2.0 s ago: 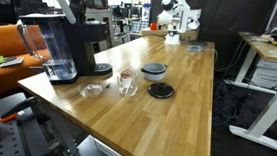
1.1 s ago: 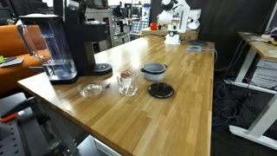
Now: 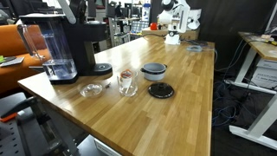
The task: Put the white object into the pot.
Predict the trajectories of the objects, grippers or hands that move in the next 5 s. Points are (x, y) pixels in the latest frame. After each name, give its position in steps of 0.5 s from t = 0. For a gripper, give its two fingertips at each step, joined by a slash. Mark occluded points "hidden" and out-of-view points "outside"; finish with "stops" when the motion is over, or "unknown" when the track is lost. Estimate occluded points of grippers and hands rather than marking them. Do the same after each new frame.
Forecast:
gripper: (111, 17)/(93, 17) (116, 26)/(99, 24) (116, 27)/(99, 25) (130, 28)/(113, 24) (136, 32)/(119, 27) (140, 33)/(123, 30) (140, 43)/(125, 41) (141, 51)/(126, 49) (140, 51)/(126, 49) (132, 57)/(118, 54) (130, 69)/(117, 65)

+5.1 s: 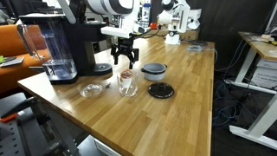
small white bottle with orange cap: (127, 75) (127, 75) (127, 75) (127, 75) (127, 75) (127, 75) (127, 75) (127, 75) (127, 74) (130, 70) (138, 62)
gripper: (130, 69)/(116, 65) (131, 70)/(117, 66) (132, 71)/(119, 65) (131, 73)/(118, 67) (130, 74)/(118, 68) (133, 74)/(120, 69) (133, 77)/(121, 71) (131, 77)/(123, 73) (129, 77)/(124, 74) (132, 72)/(127, 70) (137, 64)/(132, 62)

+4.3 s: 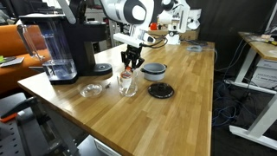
small white bottle with orange cap: (128, 72) (135, 65) (143, 57) (148, 56) (152, 59) (154, 62) (154, 67) (153, 70) stops
gripper: (131, 74)/(126, 72) (135, 66)/(130, 64) (145, 59)/(140, 58) (150, 56)/(145, 55) (156, 60)/(151, 59) (157, 63)/(152, 62) (161, 63)/(148, 60) (158, 55)/(144, 52) (141, 37)/(126, 35) (125, 29)/(110, 29) (123, 30)/(108, 29)

